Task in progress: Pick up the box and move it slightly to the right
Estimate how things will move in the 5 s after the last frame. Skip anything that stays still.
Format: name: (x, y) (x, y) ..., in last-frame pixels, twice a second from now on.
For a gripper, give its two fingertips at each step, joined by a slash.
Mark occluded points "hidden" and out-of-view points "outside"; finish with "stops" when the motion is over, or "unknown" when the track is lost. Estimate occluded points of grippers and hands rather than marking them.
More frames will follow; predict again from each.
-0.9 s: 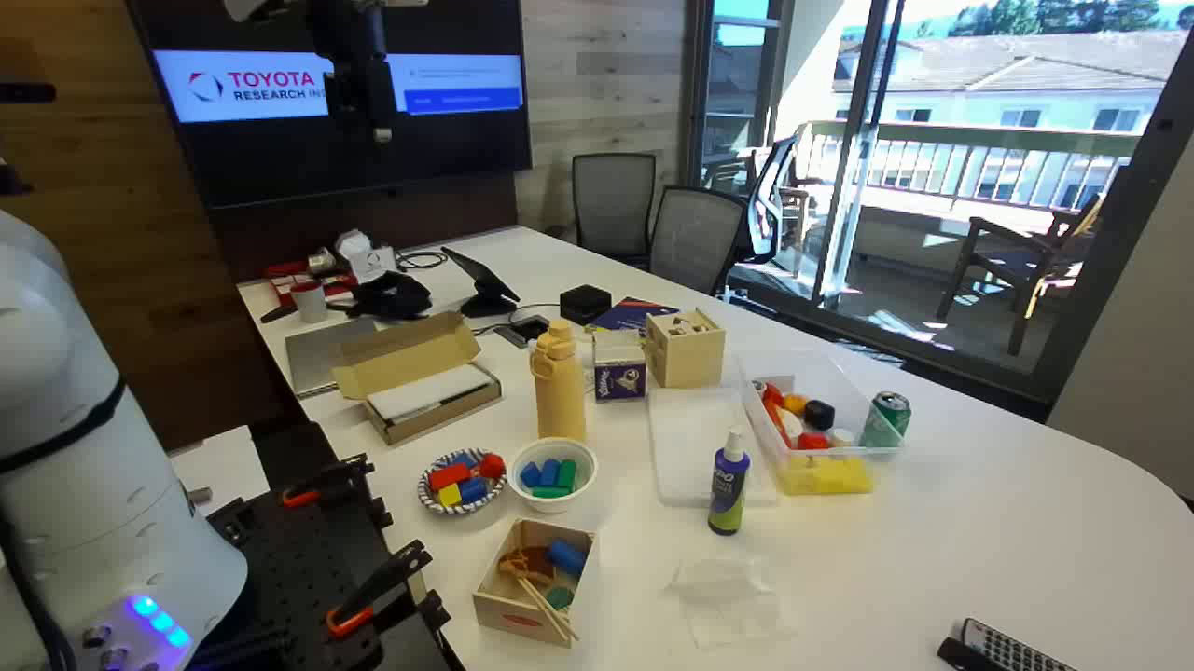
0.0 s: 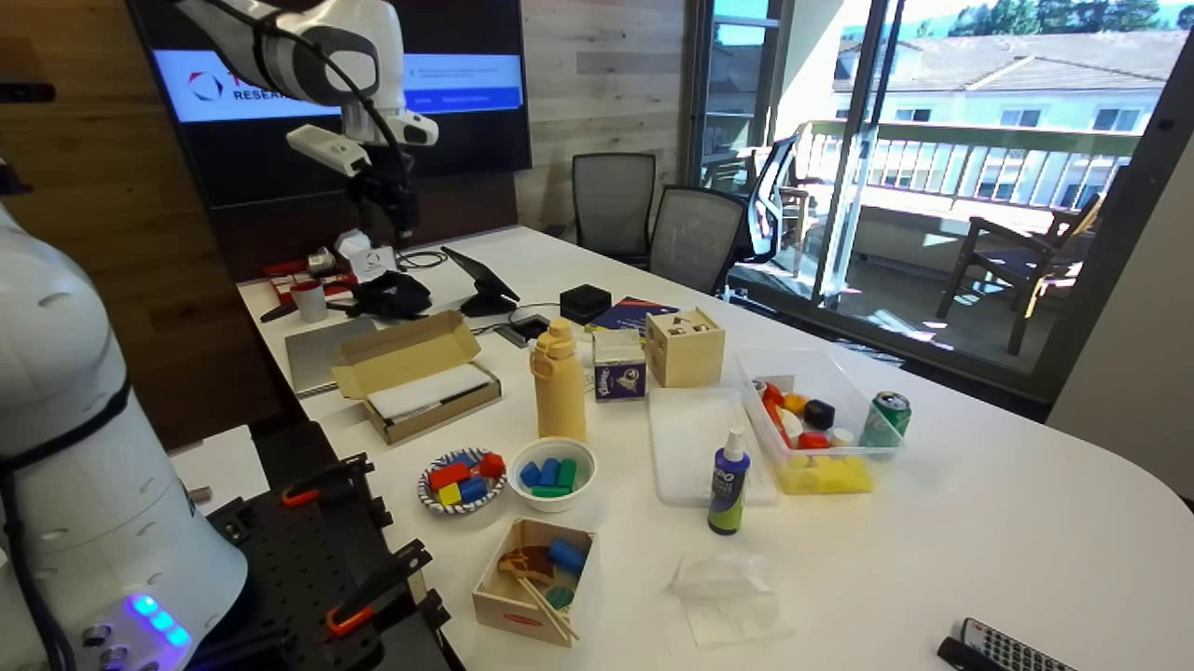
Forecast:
gripper: (403, 248)/(369, 230) (362, 294)/(325, 277) (373, 334)/(340, 323) (395, 354)/(364, 351) (417, 333)/(393, 343) (429, 321)/(408, 336) (437, 338)/(422, 354) (432, 350)/(423, 367) (417, 382)/(408, 396) (411, 392)/(402, 397) (410, 392)/(402, 391)

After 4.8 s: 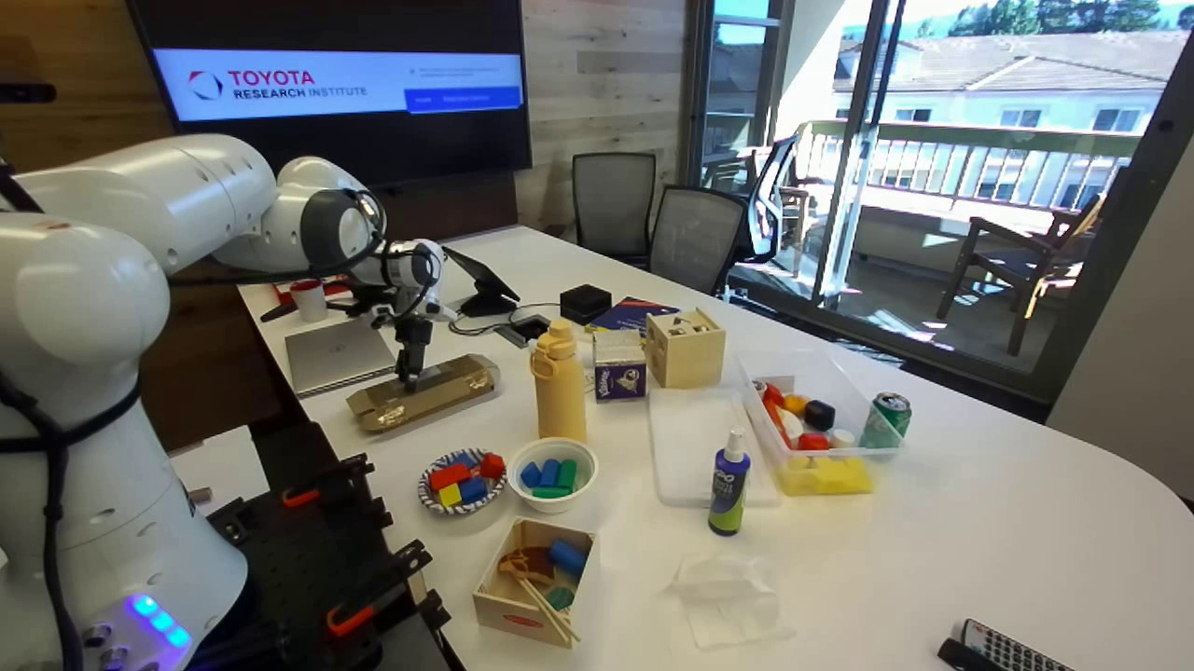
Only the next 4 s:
brown cardboard box: (424, 393) (425, 391) (427, 389) (429, 390) (433, 420) (436, 451) (440, 469) stops
patterned bowl with colorful blocks: (461, 483) (461, 483) (461, 483) (461, 484) (462, 504) (462, 523) (463, 535) stops
gripper: (410, 392)/(401, 393) (412, 388)/(406, 383) (414, 388)/(412, 378) (406, 397)/(411, 385) (376, 425)/(393, 416) (371, 469)/(394, 461) (416, 467)/(430, 454) (429, 452)/(436, 437) (449, 380)/(453, 371)

